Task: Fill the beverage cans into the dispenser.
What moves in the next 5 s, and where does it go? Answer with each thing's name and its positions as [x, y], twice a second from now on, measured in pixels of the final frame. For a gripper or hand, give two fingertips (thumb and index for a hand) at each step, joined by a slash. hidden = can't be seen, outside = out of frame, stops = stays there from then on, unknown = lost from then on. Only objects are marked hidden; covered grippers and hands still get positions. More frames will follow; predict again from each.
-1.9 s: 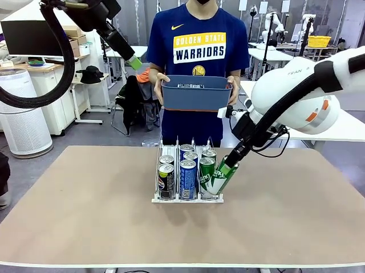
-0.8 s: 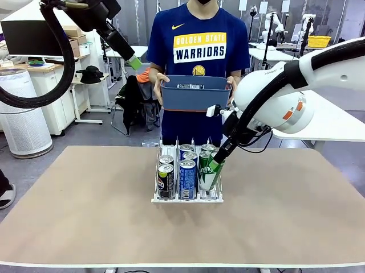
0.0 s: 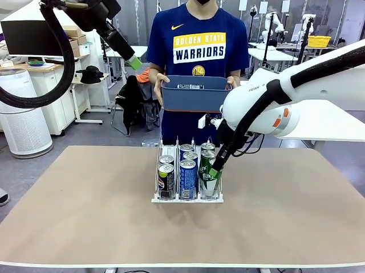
hand on the left: [169, 81]/[163, 105] [169, 81]/[163, 104] [169, 80]/[163, 104] [170, 80]/[163, 104] [171, 81]/[164, 105] [171, 81]/[164, 105] [171, 80]/[164, 104] [171, 80]/[164, 104] [170, 80]/[163, 104] [170, 81]/[163, 104] [170, 72]/[167, 90]
robot's right gripper: [216, 171]/[211, 178] [216, 171]/[211, 180] [217, 159]/[210, 169] [221, 144]/[211, 154] [220, 148]/[210, 157] [220, 146]/[210, 156] [220, 146]/[210, 156] [220, 139]/[210, 149] [234, 92]/[224, 100] [250, 64]/[241, 70] [261, 55]/[251, 59]

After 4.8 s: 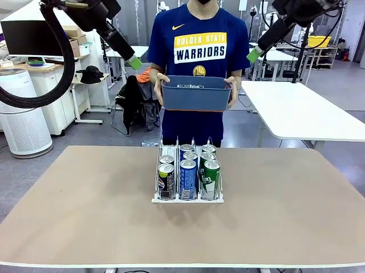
black Pepsi can: [190, 90] hidden hidden hidden [184, 70] [177, 58] [158, 57] [131, 78] [129, 81] [133, 84] [137, 84]
hand on the left: [169, 80]/[163, 104] [171, 60]/[173, 68] [179, 75]/[184, 79] [182, 77]/[189, 82] [183, 65]/[188, 77] [172, 57]/[183, 68] [160, 59]/[162, 72] [145, 82]/[135, 95] [144, 83]/[134, 97] [147, 86]/[137, 100] [150, 86]/[141, 101]
hand on the right: [224, 80]/[229, 104] [222, 82]/[228, 104] [222, 81]/[227, 103] [223, 80]/[228, 102] [223, 80]/[229, 102] [224, 79]/[229, 102] [223, 79]/[227, 101] [218, 80]/[222, 102] [219, 81]/[225, 102] [221, 83]/[227, 104] [223, 85]/[229, 106]
robot's right gripper: [258, 58]/[248, 62] [263, 54]/[253, 58] stops

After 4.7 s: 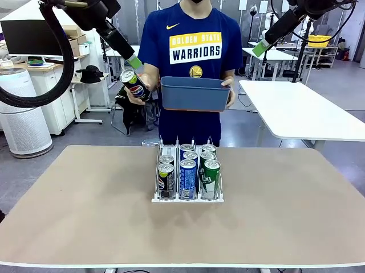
robot's left gripper: [138, 70]/[126, 57] [138, 70]/[126, 57] [138, 70]/[126, 57] [138, 70]/[126, 57] [138, 70]/[126, 57] [138, 70]/[126, 57] [127, 73]/[113, 59] [126, 82]/[112, 67] [131, 83]/[118, 67] [135, 84]/[121, 69] [137, 85]/[122, 70]

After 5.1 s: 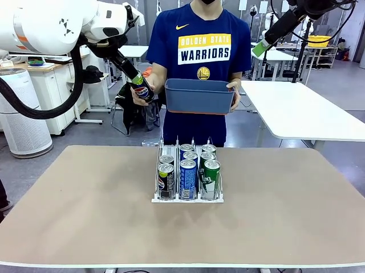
hand on the left: [154, 88]/[145, 103] [154, 87]/[144, 102] [153, 86]/[144, 101] [152, 86]/[143, 101] [152, 86]/[143, 101] [152, 86]/[143, 101] [151, 87]/[143, 102] [149, 89]/[140, 104] [150, 89]/[141, 104] [150, 87]/[138, 110] [147, 91]/[133, 112]
robot's left gripper: [137, 86]/[122, 71] [141, 85]/[125, 73] [143, 89]/[129, 76] [145, 91]/[131, 78] [147, 93]/[133, 80] [144, 90]/[141, 87] [145, 93]/[136, 85] stops

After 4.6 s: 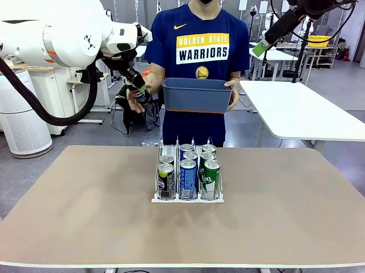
black Pepsi can: [138, 88] [138, 88] [138, 88] [138, 88] [142, 93] [148, 99] [151, 104] [152, 113] [155, 138] [160, 159] [163, 171]
blue plastic bin: [197, 95] [192, 95] [188, 95] [192, 94] [195, 94] stops
hand on the left: [151, 87]/[137, 111] [146, 92]/[132, 112] [141, 96]/[128, 113] [155, 85]/[153, 106] [162, 81]/[163, 104] [164, 82]/[166, 105] stops
hand on the right: [225, 85]/[230, 106] [221, 85]/[226, 107] [217, 85]/[221, 108] [221, 83]/[225, 107] [224, 83]/[228, 106] stops
robot's left gripper: [144, 95]/[135, 87] [144, 95]/[135, 87] [144, 95]/[135, 87] [144, 95]/[135, 87] [145, 96]/[137, 88] [154, 101]/[145, 93] [162, 112]/[152, 104] [160, 116]/[150, 108] [162, 143]/[153, 131] [172, 178]/[164, 162] [165, 178]/[160, 163]

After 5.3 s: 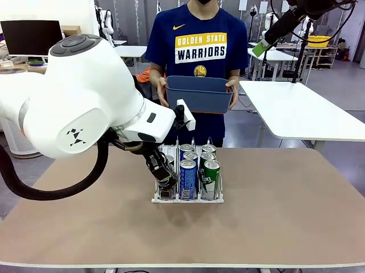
black Pepsi can: [163, 171] [161, 175] [161, 179] [162, 180] [162, 182] [162, 181] [161, 179] [160, 174] [163, 177] [165, 180] [165, 180]
black Pepsi can: [166, 182] [166, 182] [166, 182] [166, 182] [166, 181] [167, 179] [167, 177] [166, 173] stops
black Pepsi can: [167, 172] [167, 172] [167, 172] [167, 172] [167, 172] [167, 171] [167, 168] [168, 165] [168, 164] hidden hidden
robot's left gripper: [167, 179]/[162, 164] [166, 179]/[162, 173] [166, 187]/[160, 173] [166, 187]/[160, 174] [168, 190]/[161, 177] [166, 191]/[159, 178] [168, 187]/[160, 175] [165, 179]/[158, 167] [170, 187]/[163, 176] stops

